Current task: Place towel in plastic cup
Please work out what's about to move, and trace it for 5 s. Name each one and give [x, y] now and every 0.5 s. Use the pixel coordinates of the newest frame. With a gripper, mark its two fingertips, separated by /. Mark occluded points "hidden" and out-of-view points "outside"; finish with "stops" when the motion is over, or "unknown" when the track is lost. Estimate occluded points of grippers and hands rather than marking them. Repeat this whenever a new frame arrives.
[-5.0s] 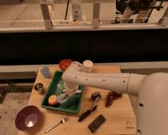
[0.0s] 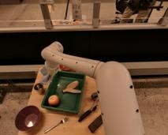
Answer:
small blue-gray towel: [45, 79] [44, 80] [43, 80] [42, 81] [41, 81] [40, 81] [39, 80] [38, 80] [37, 80] [37, 78] [37, 75]
robot's right gripper: [51, 75]/[51, 74] [51, 75]/[50, 74] [51, 75]/[49, 73] [50, 75]/[48, 73] [48, 75]/[46, 74] [46, 74]/[44, 74] [44, 75]/[42, 74] [43, 75]/[40, 74] [42, 75]/[40, 74] [43, 73]/[42, 72] [43, 70]/[41, 69]

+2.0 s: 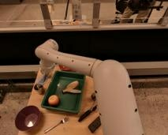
small blue-gray towel: [41, 81] [40, 81] [39, 80] [38, 80] [37, 80] [37, 78] [37, 75] [37, 74] [38, 74] [38, 73] [38, 72]
robot's right gripper: [48, 75]/[46, 74] [46, 74]/[44, 74] [44, 75]/[42, 74] [43, 75]/[40, 74] [42, 75]/[40, 74] [43, 73]/[42, 72] [43, 70]/[41, 69] [42, 67]/[40, 67] [44, 66]/[42, 65] [48, 67]/[43, 64] [47, 67]/[42, 64]

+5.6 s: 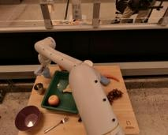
small blue-gray towel: [39, 71] [46, 81] stops

